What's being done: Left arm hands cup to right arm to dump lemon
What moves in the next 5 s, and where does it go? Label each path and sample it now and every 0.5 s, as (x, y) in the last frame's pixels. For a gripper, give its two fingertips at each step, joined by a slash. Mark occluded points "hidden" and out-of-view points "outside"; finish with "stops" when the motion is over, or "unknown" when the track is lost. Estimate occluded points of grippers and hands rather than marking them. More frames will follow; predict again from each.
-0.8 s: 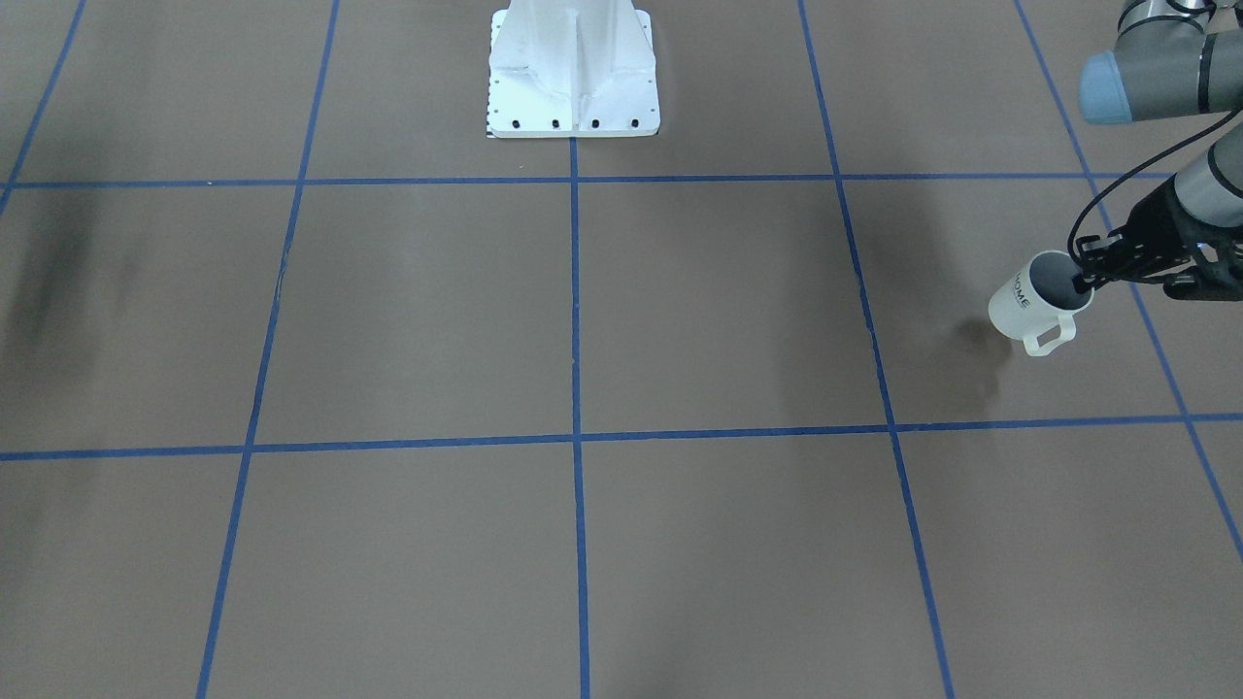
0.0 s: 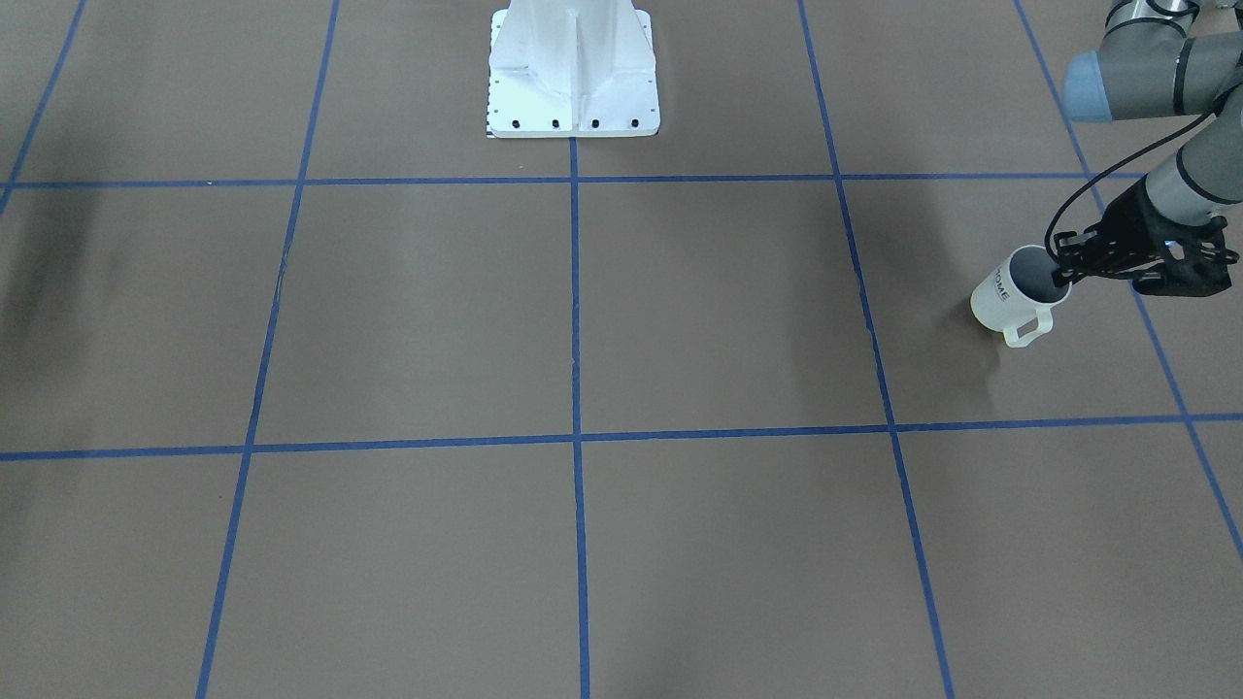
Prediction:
robot's left gripper: (1053, 284)/(1051, 284) (1047, 283)/(1045, 283) (1052, 282)/(1030, 281) (1145, 277)/(1076, 270) outside/(1192, 270) outside/(1234, 282) outside outside outside outside outside

